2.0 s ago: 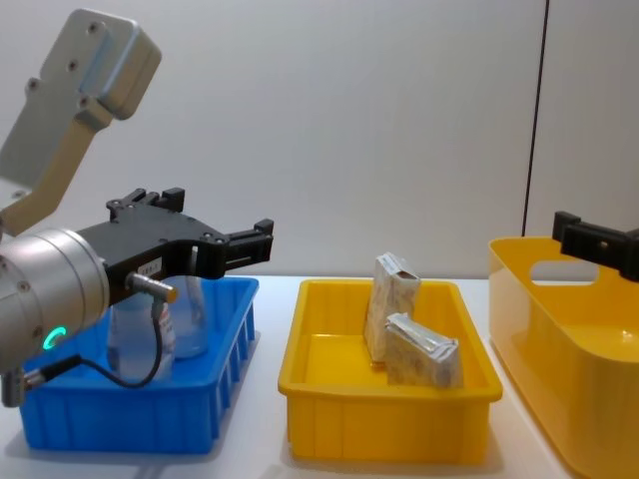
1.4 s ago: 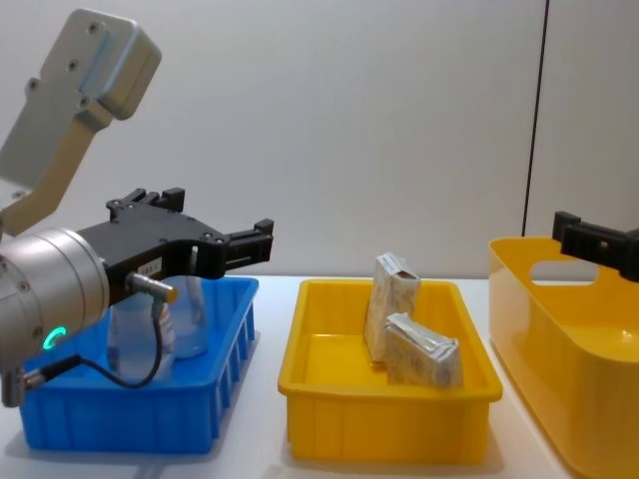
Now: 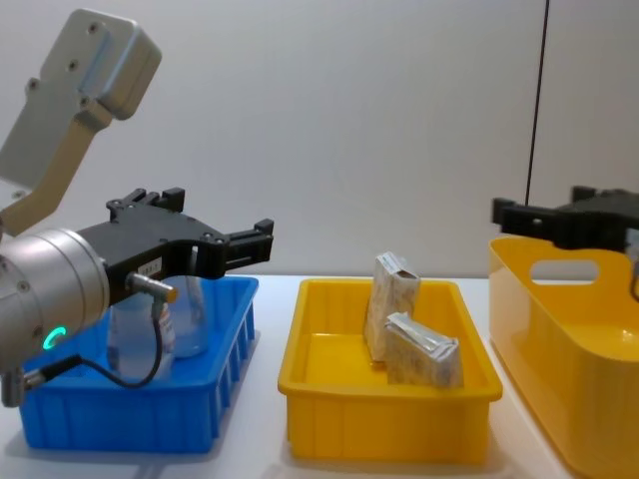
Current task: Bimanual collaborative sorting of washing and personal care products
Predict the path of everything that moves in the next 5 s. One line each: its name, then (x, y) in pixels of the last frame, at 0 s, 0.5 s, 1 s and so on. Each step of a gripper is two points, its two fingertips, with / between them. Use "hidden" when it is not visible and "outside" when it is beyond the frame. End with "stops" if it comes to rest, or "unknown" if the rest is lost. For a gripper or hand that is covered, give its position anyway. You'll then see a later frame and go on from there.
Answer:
beige patterned carton: (423, 367) (423, 367) (423, 367) (423, 367) (423, 367) (423, 367) (423, 367) (422, 367) (430, 362) (442, 327) (452, 256)
shallow yellow tray: (388, 369) (388, 369) (388, 369) (388, 369) (388, 369) (388, 369) (388, 369) (388, 369) (390, 369) (400, 369) (405, 369)
right gripper: (498, 212)/(578, 198) (415, 231)/(480, 215) (367, 244)/(424, 227) (349, 258)/(400, 239) (349, 289)/(397, 264) (349, 320)/(393, 288) (360, 346)/(394, 309) (386, 363)/(401, 324) (416, 362)/(400, 326) (436, 323)/(416, 302) (445, 250)/(434, 236)

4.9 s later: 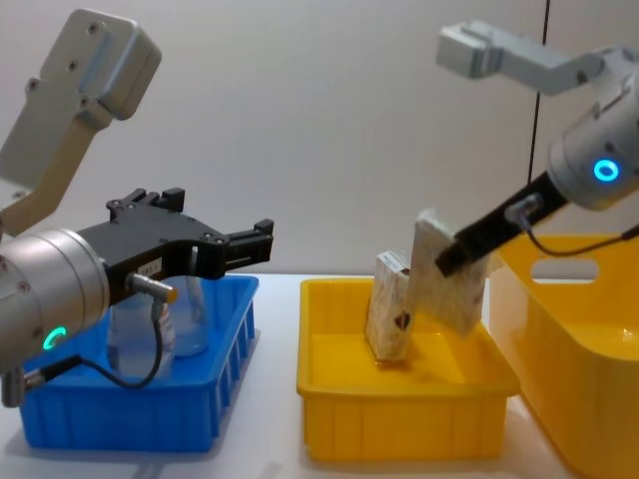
beige patterned carton: (448, 272) (465, 193) (534, 182) hidden hidden hidden hidden hidden hidden hidden hidden
left gripper: (177, 201)/(266, 236) (177, 201)/(266, 236) (177, 201)/(266, 236) (177, 201)/(266, 236) (177, 201)/(266, 236) (167, 200)/(256, 232) (154, 199)/(245, 227) (120, 207)/(211, 228) (92, 234)/(184, 245) (102, 258)/(179, 264) (121, 280)/(179, 283)
right gripper: (441, 264)/(428, 249) (460, 191)/(455, 184) (526, 171)/(525, 163) (572, 191)/(581, 183) (581, 189)/(615, 176) (570, 183)/(627, 161) (557, 179)/(635, 147) (552, 178)/(635, 143) stops

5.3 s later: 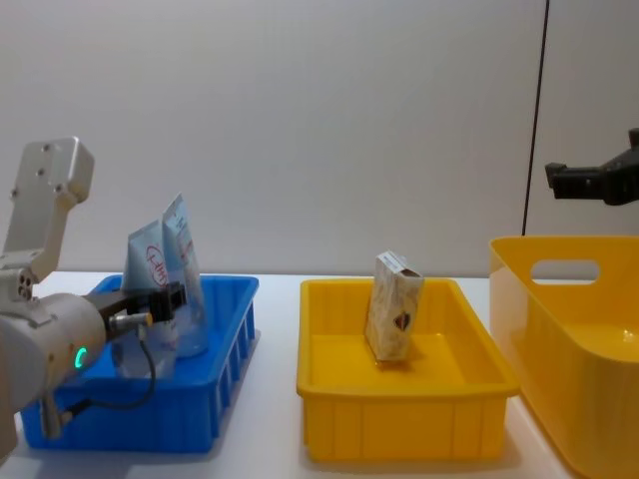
light blue and white tube: (146, 312) (150, 306) (153, 298) (166, 260) (180, 222) (216, 179) (286, 127) (348, 93) (380, 86) (390, 85) (393, 85)
left gripper: (132, 293)/(179, 294) (147, 284)/(177, 286) (155, 272)/(174, 273) (167, 231)/(186, 232) (179, 190)/(199, 191) (214, 143)/(234, 143) (284, 86)/(304, 85) (346, 48)/(366, 45) (379, 35)/(400, 30) (391, 29)/(411, 24) (396, 27)/(416, 22)
right gripper: (550, 178)/(633, 142) (550, 178)/(633, 142) (550, 178)/(633, 142) (550, 178)/(633, 142) (550, 178)/(633, 142) (550, 178)/(633, 142) (550, 178)/(633, 142) (542, 173)/(623, 137) (503, 154)/(581, 118) (473, 138)/(546, 102) (457, 130)/(525, 95)

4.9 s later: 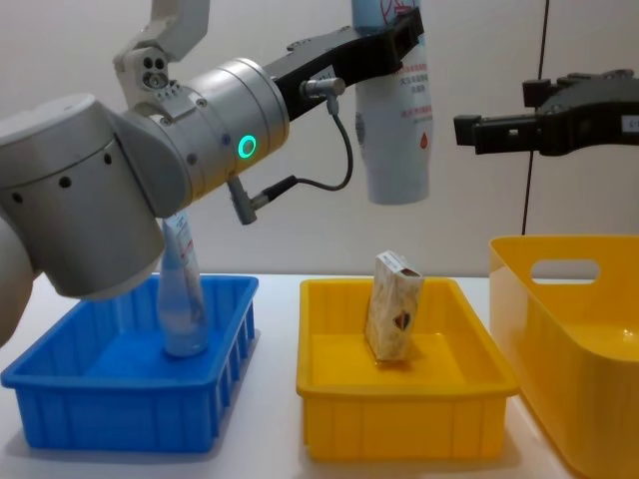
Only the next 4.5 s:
light blue and white tube: (392, 85) (393, 87) (393, 90) (392, 101) (391, 123) (390, 146) (409, 153) (483, 146) (573, 143) hidden
left gripper: (395, 27)/(415, 22) (396, 27)/(417, 22) (396, 27)/(417, 22) (393, 27)/(420, 21) (384, 26)/(426, 19) (375, 26)/(433, 18) (360, 28)/(446, 16) stops
right gripper: (459, 131)/(528, 94) (446, 127)/(510, 99) (407, 135)/(467, 113) (381, 142)/(432, 124) (375, 146)/(413, 133) (370, 149)/(393, 141) (387, 150)/(404, 145) (460, 144)/(479, 140) (550, 141)/(570, 138) outside

